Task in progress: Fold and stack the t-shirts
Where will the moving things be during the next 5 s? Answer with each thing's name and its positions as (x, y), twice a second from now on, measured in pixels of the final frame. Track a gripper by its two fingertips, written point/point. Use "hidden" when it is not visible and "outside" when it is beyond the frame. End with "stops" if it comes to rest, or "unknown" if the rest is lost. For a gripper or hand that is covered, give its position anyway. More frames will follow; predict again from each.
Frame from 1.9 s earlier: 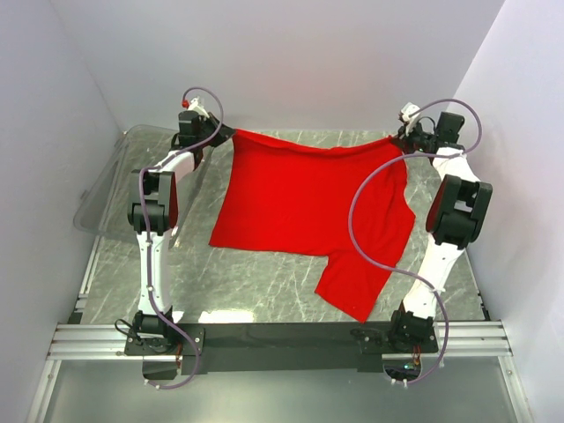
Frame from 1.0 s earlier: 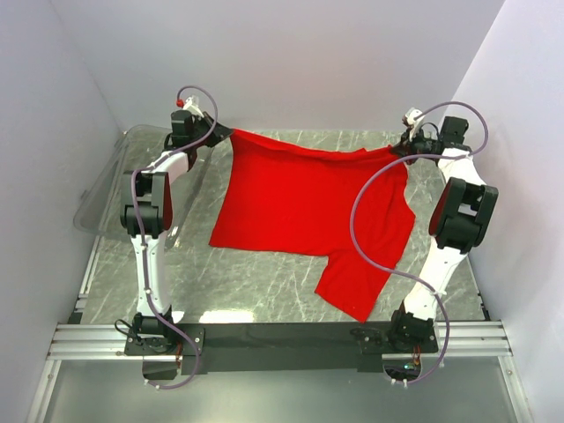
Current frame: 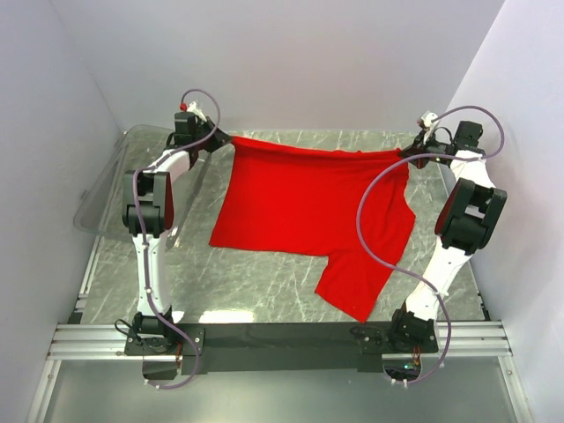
robot's left gripper: (232, 139)/(232, 139) (231, 143)/(231, 143) (230, 151)/(230, 151) (232, 155)/(232, 155) stops
robot's right gripper: (398, 154)/(398, 154) (397, 160)/(397, 160) (398, 162)/(398, 162) (399, 162)/(399, 162) (397, 168)/(397, 168) (396, 169)/(396, 169) (396, 157)/(396, 157) (396, 146)/(396, 146) (398, 139)/(398, 139) (396, 141)/(396, 141) (390, 154)/(390, 154)

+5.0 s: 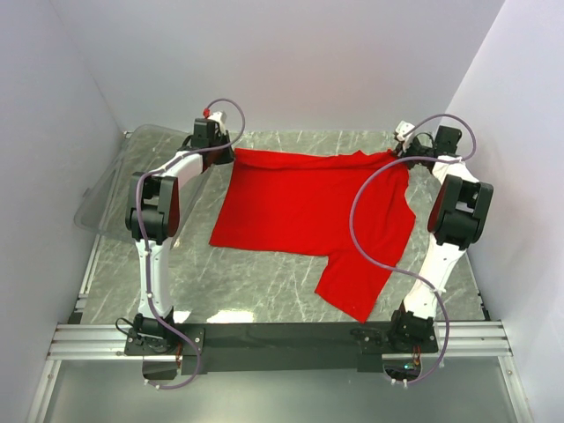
robot's left gripper: (235, 158)/(235, 158) (236, 163)/(236, 163) (232, 163)/(232, 163) (230, 159)/(230, 159) (228, 163)/(235, 162) (228, 159)/(236, 158) (213, 143)/(232, 141) (198, 146)/(220, 140) (199, 150)/(221, 144) stops
robot's right gripper: (390, 154)/(390, 154) (390, 164)/(390, 164) (394, 169)/(394, 169) (395, 175)/(395, 175) (396, 178)/(396, 177) (397, 180)/(399, 175) (401, 174)/(407, 165) (377, 158)/(387, 157) (381, 165)/(392, 166) (379, 168)/(389, 169) (383, 165)/(383, 165)

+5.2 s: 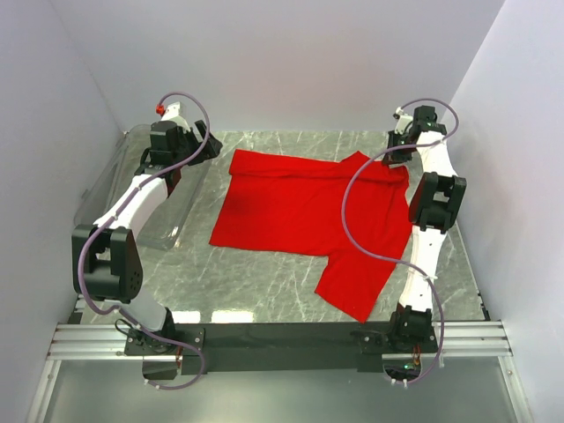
robot's right gripper: (382, 164)/(382, 164) (383, 172)/(383, 172) (384, 173)/(384, 173) (384, 180)/(390, 176) (382, 158)/(392, 158) (383, 167)/(395, 170) (380, 168)/(391, 172) (378, 164)/(380, 164) (375, 163)/(375, 163) (375, 147)/(375, 147) (372, 192)/(372, 192)

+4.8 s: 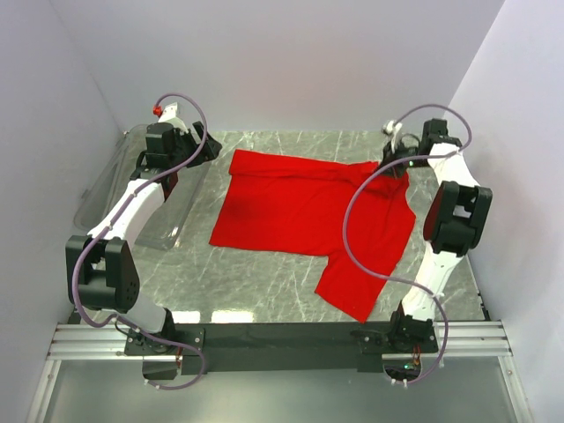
robot's left gripper: (199, 151)/(220, 145) (200, 151)/(221, 145) (200, 157)/(221, 150) (200, 157)/(220, 151) (200, 157)/(220, 151) (200, 159)/(220, 153) (200, 159)/(220, 153) (200, 160)/(220, 153) (200, 162)/(221, 156) stops
robot's right gripper: (374, 173)/(374, 173) (369, 222)/(369, 222) (378, 196)/(384, 183) (361, 199)/(376, 200) (359, 186)/(371, 189) (364, 190)/(364, 190) (338, 202)/(338, 202) (331, 212)/(332, 209) (362, 224)/(364, 218) (370, 229)/(372, 223) (367, 232)/(369, 227)

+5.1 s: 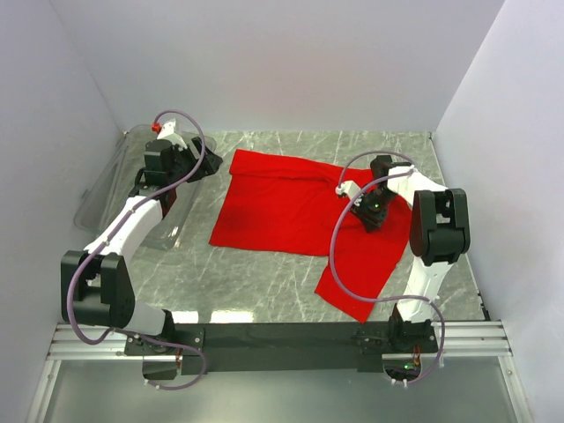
robot's right gripper: (368, 232)/(369, 228) (370, 220)/(370, 220) (379, 210)/(379, 210) (378, 204)/(379, 203) (380, 231)/(383, 228) (376, 217)/(383, 216) (374, 211)/(381, 210) (372, 216)/(378, 214) (377, 215)/(377, 215) (381, 227)/(381, 227) (386, 235)/(388, 235)

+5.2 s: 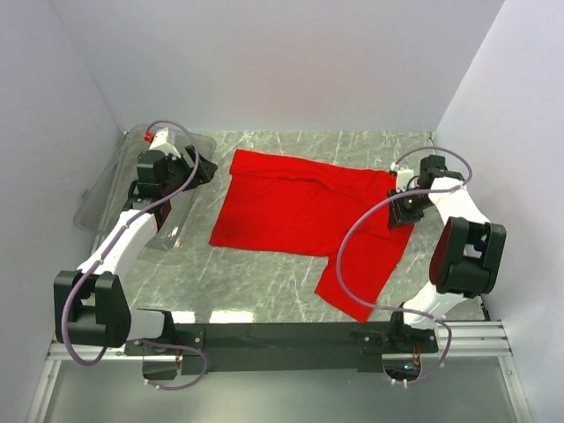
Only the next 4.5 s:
robot's left gripper: (195, 172)/(216, 166) (196, 171)/(216, 165) (196, 173)/(216, 167) (196, 175)/(216, 169) (195, 177)/(215, 170) (194, 176)/(214, 170) (194, 176)/(214, 170) (199, 174)/(218, 168) (231, 157)/(248, 152) (243, 155)/(260, 150)
robot's right gripper: (388, 227)/(394, 226) (348, 227)/(353, 223) (340, 230)/(346, 226) (342, 227)/(343, 226) (342, 224)/(342, 224) (334, 232)/(334, 232) (324, 224)/(326, 223) (376, 177)/(384, 176) (393, 173)/(400, 174) (397, 173)/(402, 174)

